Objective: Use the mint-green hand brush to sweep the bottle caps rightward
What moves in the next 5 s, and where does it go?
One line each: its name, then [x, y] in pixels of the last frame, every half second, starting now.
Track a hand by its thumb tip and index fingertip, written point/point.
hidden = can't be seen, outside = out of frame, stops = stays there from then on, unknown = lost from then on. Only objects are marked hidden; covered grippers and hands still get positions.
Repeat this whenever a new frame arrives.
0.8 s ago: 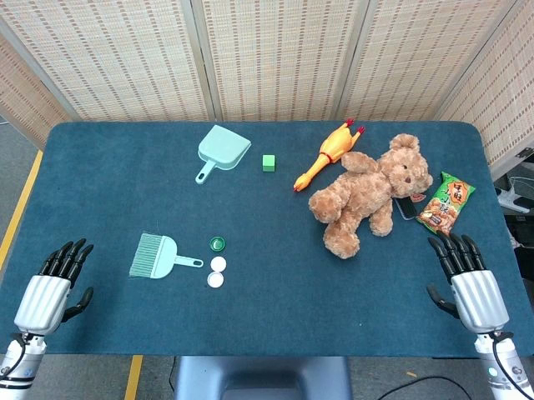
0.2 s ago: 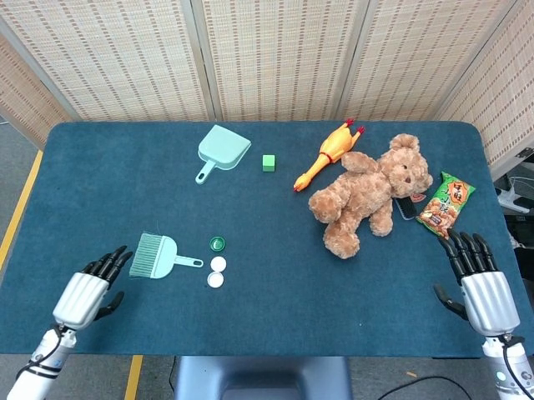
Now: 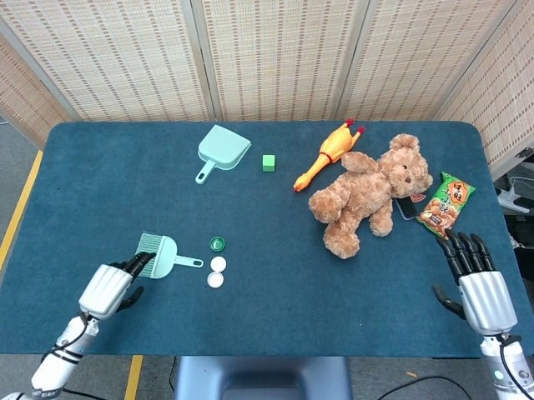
mint-green hand brush: [163, 257] [163, 257] [163, 257] [163, 257] [163, 257] [166, 256] [173, 261] [187, 269] [203, 267] [214, 269] [226, 274]
white bottle cap: [218, 264] [218, 264] [218, 264] [218, 264] [218, 264] [218, 264] [218, 264] [218, 264] [218, 264] [219, 265] [233, 267]
white bottle cap: [215, 280] [215, 280] [215, 280] [215, 280] [215, 280] [215, 280] [215, 280] [215, 280] [215, 280] [216, 280] [229, 283]
left robot hand: [142, 288]/[155, 254] [166, 279]/[179, 252] [181, 273]/[193, 252] [184, 272]/[195, 253] [183, 271]/[193, 252] [183, 267]/[191, 250] [185, 264]/[188, 249] [193, 268]/[194, 253] [209, 271]/[211, 256] [220, 274]/[222, 260] [233, 278]/[235, 264]

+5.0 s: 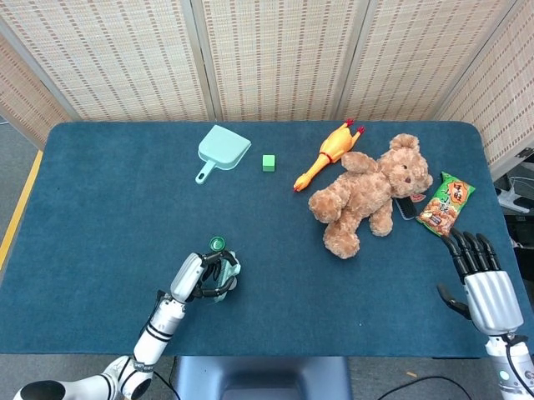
mint-green hand brush: [226, 274] [239, 276] [242, 271] [211, 240] [218, 246] [228, 253] [248, 266] [258, 271] [207, 258] [170, 258] [163, 259]
green bottle cap: [217, 244] [217, 244] [217, 244] hidden hidden hidden hidden [259, 257] stops
white bottle cap: [233, 267] [247, 270] [259, 272] [259, 272] [259, 272] [259, 272] hidden hidden [259, 272] stops
white bottle cap: [229, 283] [244, 287] [256, 290] [256, 290] [256, 290] [256, 290] hidden hidden [256, 290] stops
left robot hand: [233, 278]/[235, 264] [245, 282]/[248, 268] [249, 278]/[252, 264] [220, 245]/[223, 229] [228, 252]/[233, 235] [239, 259]/[244, 242] [258, 276]/[265, 260] [268, 286]/[276, 271] [222, 276]/[230, 260] [190, 270]/[201, 251] [184, 266]/[195, 232]
right robot hand: [438, 284]/[442, 236] [443, 283]/[448, 234] [446, 282]/[453, 233] [443, 283]/[450, 233] [444, 282]/[451, 232] [445, 282]/[452, 232] [448, 283]/[456, 232] [450, 284]/[459, 233] [444, 285]/[450, 235] stops

